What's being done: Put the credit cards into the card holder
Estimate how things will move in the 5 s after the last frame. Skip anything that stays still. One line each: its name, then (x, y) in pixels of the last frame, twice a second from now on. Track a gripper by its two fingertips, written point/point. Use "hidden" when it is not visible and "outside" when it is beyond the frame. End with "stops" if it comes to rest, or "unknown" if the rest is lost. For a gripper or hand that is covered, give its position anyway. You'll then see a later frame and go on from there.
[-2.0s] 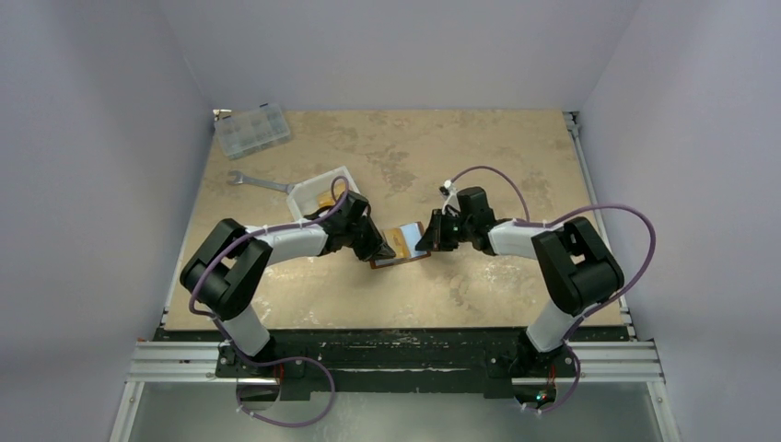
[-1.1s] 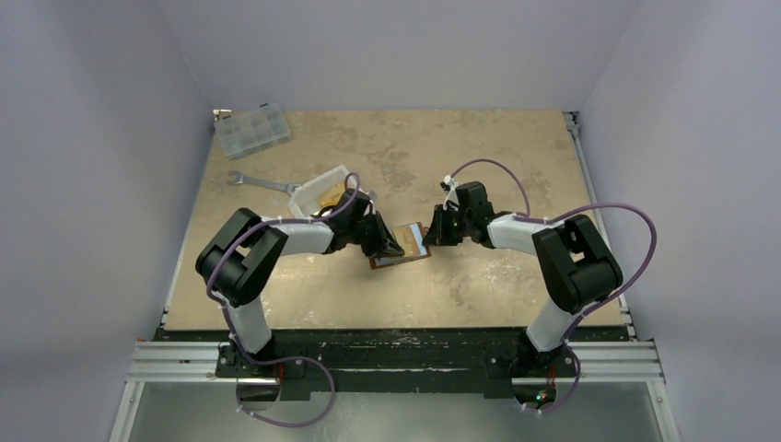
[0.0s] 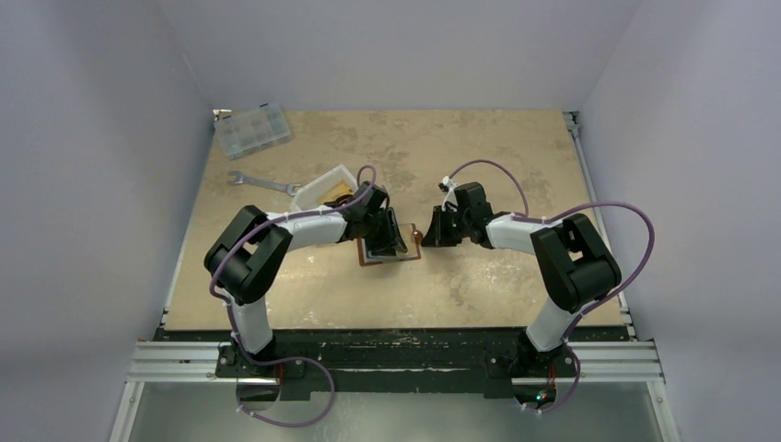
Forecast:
brown leather card holder: (389, 244) (387, 244) (387, 244) (387, 244) (389, 243) (389, 243) (391, 242) (392, 242) (395, 241) (402, 239) (407, 238)
robot's left gripper: (396, 253)/(406, 249) (389, 248)/(402, 245) (381, 237)/(394, 235) (384, 234)/(397, 232) (397, 233)/(409, 230) (377, 229)/(389, 227) (360, 242)/(373, 241) (352, 253)/(369, 250) (366, 249)/(380, 245) (394, 234)/(406, 232) (405, 241)/(416, 238)
robot's right gripper: (423, 243)/(424, 243) (424, 240)/(430, 239) (417, 238)/(438, 235) (413, 236)/(434, 234) (412, 235)/(433, 234) (412, 234)/(434, 231) (416, 231)/(435, 229) (409, 238)/(425, 235) (415, 235)/(420, 234) (410, 236)/(415, 236) (421, 236)/(429, 236)

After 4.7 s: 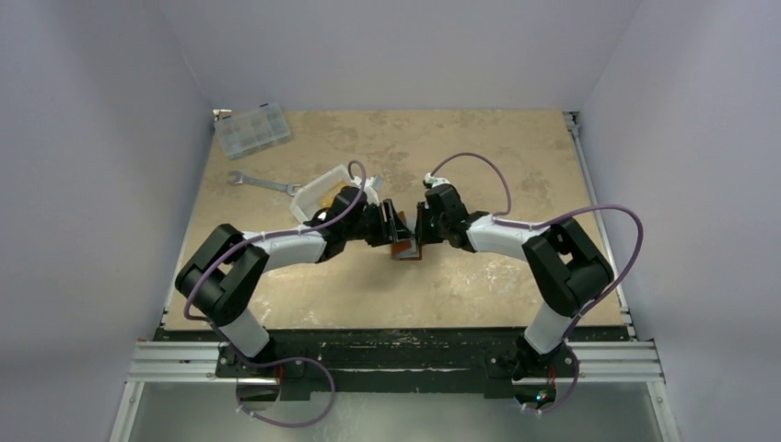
robot's left gripper: (402, 238)/(414, 235) (407, 240)/(418, 237) (420, 242)/(429, 239) (416, 236)/(424, 233) (416, 228)/(421, 226) stops
robot's right gripper: (415, 235)/(419, 235) (424, 239)/(435, 239) (433, 235)/(440, 235) (434, 235)/(445, 235) (437, 235)/(441, 235) (439, 232)/(442, 232) (436, 233)/(440, 233) (437, 233)/(437, 233) (428, 234)/(429, 234) (427, 234)/(427, 234) (432, 233)/(438, 234)

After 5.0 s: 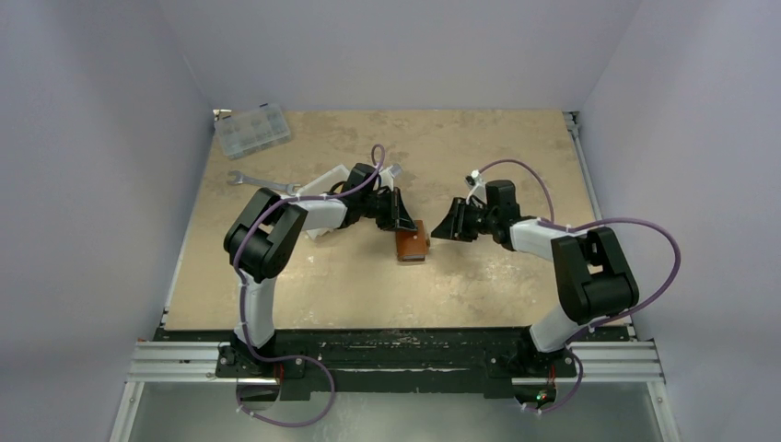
robot's right gripper: (431, 234)/(438, 235) (424, 233)/(433, 233) (428, 235)/(431, 235) (427, 234)/(427, 234) (424, 236)/(424, 236) (420, 231)/(421, 231) (419, 216)/(428, 216) (424, 237)/(433, 237) stops

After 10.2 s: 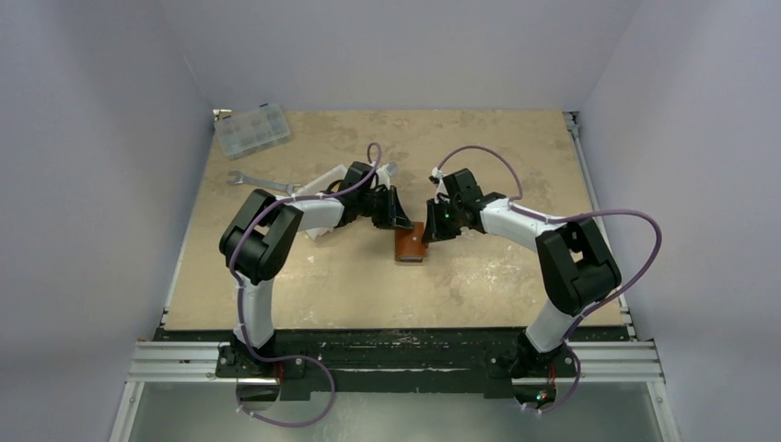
brown leather card holder: (410, 243) (411, 243) (405, 242) (400, 237) (398, 234) (397, 235) (396, 236) (390, 245) stops
robot's left gripper: (412, 227)/(413, 227) (412, 227)/(413, 227) (417, 229)/(418, 229) (408, 228)/(413, 227) (394, 231)/(396, 231) (396, 236)/(397, 236) (401, 241)/(402, 241) (394, 242)/(396, 242) (387, 240)/(388, 239) stops
robot's right gripper: (423, 240)/(425, 240) (427, 238)/(428, 238) (416, 243)/(417, 243) (412, 237)/(412, 237) (411, 233)/(411, 233) (411, 232)/(411, 232) (405, 226)/(405, 226) (401, 229)/(401, 229) (401, 231)/(402, 231) (398, 232)/(398, 232) (395, 235)/(395, 235)

